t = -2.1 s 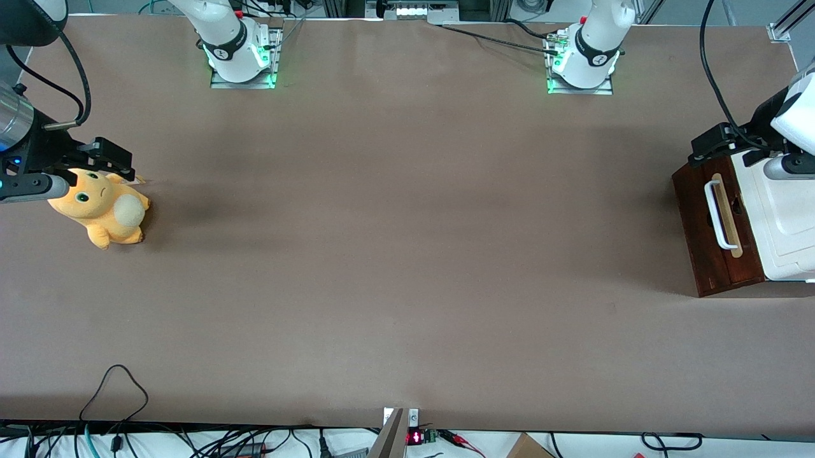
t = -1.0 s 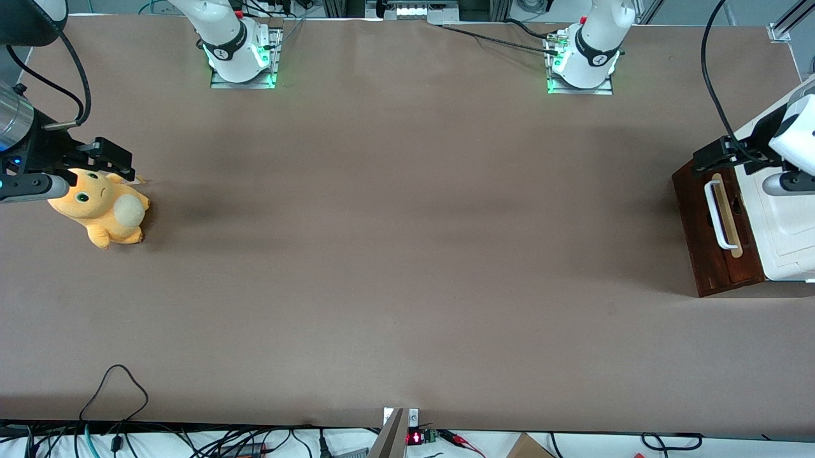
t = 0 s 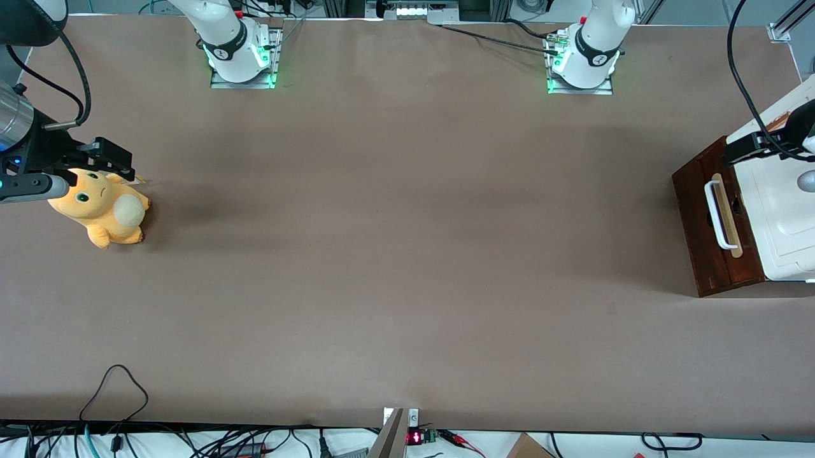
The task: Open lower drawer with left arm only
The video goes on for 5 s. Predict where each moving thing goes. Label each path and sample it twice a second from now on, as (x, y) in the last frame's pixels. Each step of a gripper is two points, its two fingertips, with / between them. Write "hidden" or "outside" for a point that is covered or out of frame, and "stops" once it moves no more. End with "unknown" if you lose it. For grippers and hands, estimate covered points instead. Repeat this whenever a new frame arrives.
gripper: (725, 163)/(779, 156) (725, 167)/(784, 158) (709, 172)/(767, 165) (696, 191)/(746, 186) (687, 200)/(727, 197) (680, 203)/(713, 201) (675, 206)/(706, 205) (684, 210)/(715, 209) (687, 212)/(716, 211) stops

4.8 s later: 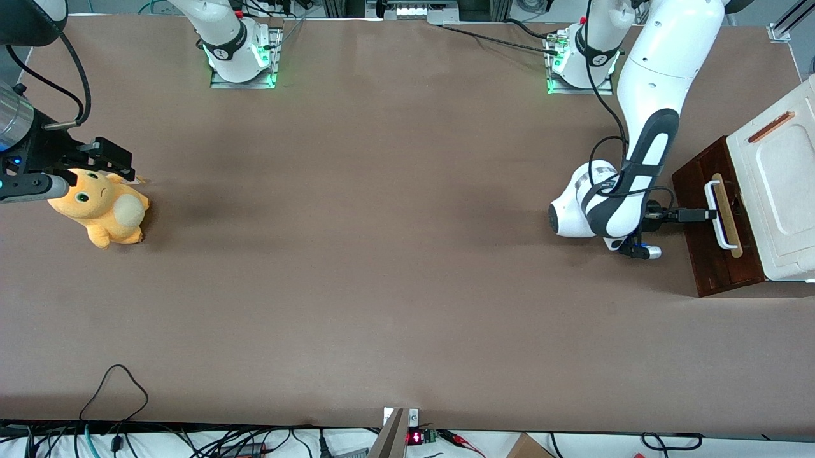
gripper: (689, 214)/(717, 215) (696, 215)/(725, 215) (701, 217)/(731, 215) (703, 219)/(733, 216) (701, 223)/(731, 217) (702, 224)/(732, 218) (706, 222)/(737, 216) (710, 222)/(740, 216) (718, 221)/(740, 216) stops

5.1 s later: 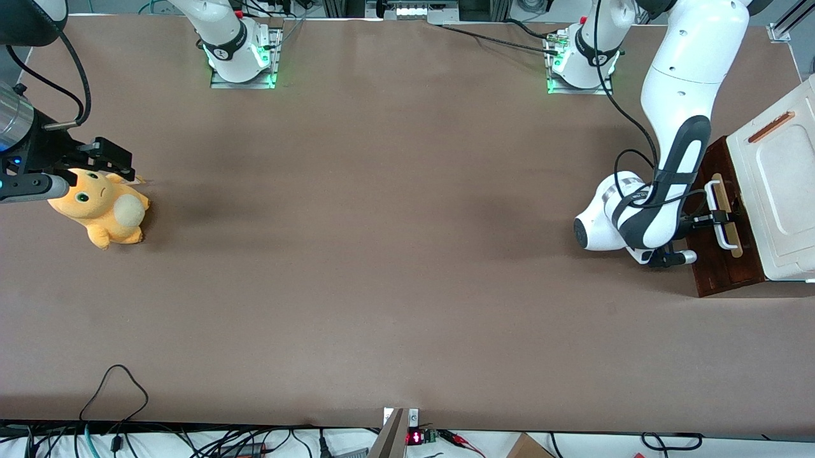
dark wooden drawer with white handle: (736, 214) (736, 214) (736, 214) (736, 214) (735, 214) (731, 214) (727, 214) (722, 214) (720, 213) stops
gripper: (723, 220)/(736, 217) (724, 220)/(734, 217) (724, 220)/(733, 218) (725, 219)/(732, 217) (723, 219)/(730, 217) (715, 218)/(721, 216) (707, 218)/(713, 216) (701, 218)/(707, 215) (697, 217)/(702, 215) stops

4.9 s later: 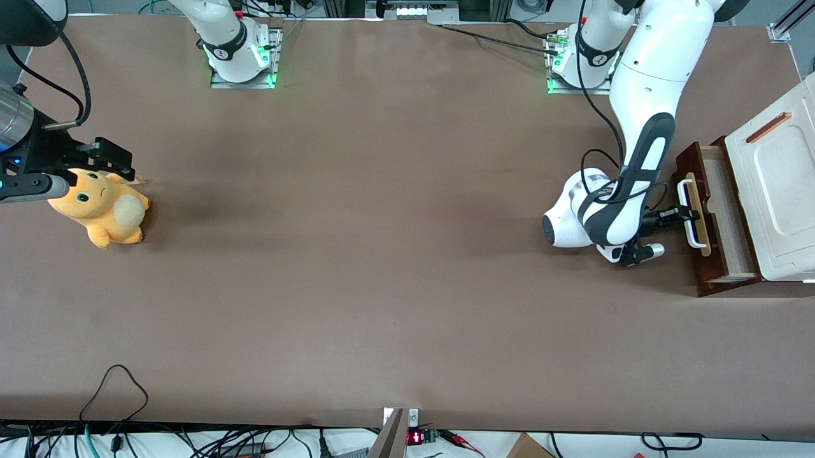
gripper: (693, 217)/(698, 215) (692, 217)/(697, 214) (691, 217)/(696, 214) (689, 216)/(694, 214) (687, 216)/(692, 214) (683, 216)/(689, 213) (680, 216)/(685, 213) (648, 201)/(659, 194) (636, 203)/(659, 189) (642, 210)/(669, 198) (662, 217)/(701, 207)

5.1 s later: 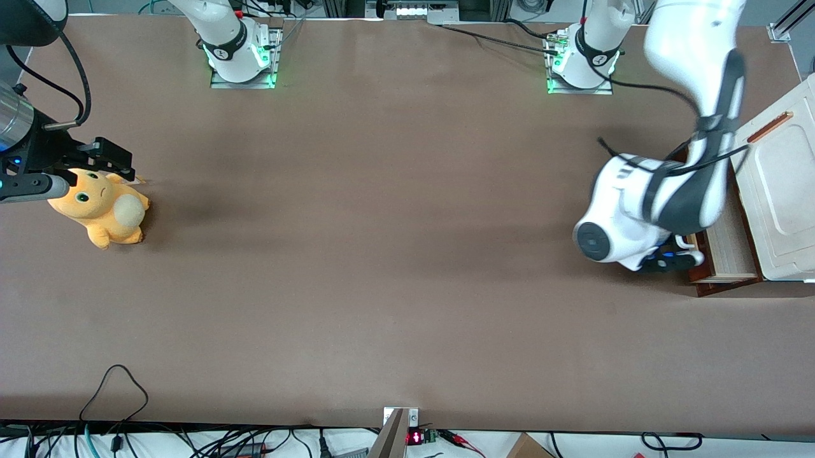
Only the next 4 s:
gripper: (668, 216)/(711, 206) (690, 207)/(744, 198) (692, 207)/(744, 195) (721, 207)/(769, 194) (726, 201)/(774, 189) (717, 181)/(767, 174) (711, 177)/(763, 173) (705, 175)/(758, 172) (706, 180)/(760, 180)

